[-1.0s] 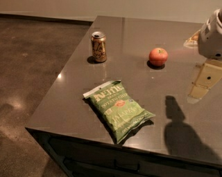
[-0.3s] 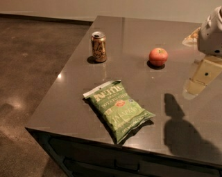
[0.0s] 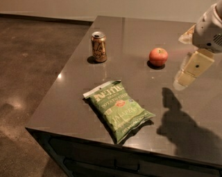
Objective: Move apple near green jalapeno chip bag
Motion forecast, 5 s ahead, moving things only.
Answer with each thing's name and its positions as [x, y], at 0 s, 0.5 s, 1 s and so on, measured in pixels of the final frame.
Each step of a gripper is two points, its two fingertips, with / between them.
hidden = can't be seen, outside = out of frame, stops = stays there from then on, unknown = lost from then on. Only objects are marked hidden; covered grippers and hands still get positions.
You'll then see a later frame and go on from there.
red apple: [158, 57] [158, 57] [158, 57] [158, 57] [158, 57] [158, 57] [159, 57] [159, 58] [156, 61] [154, 70] [152, 77]
robot gripper: [178, 88]/[180, 40] [164, 73]/[177, 36] [156, 67]/[175, 37] [152, 63]/[171, 39] [148, 63]/[168, 43] [148, 63]/[164, 47] [150, 62]/[157, 53] [151, 64]/[156, 54] [149, 69]/[154, 56] [148, 80]/[150, 64] [148, 88]/[148, 70]

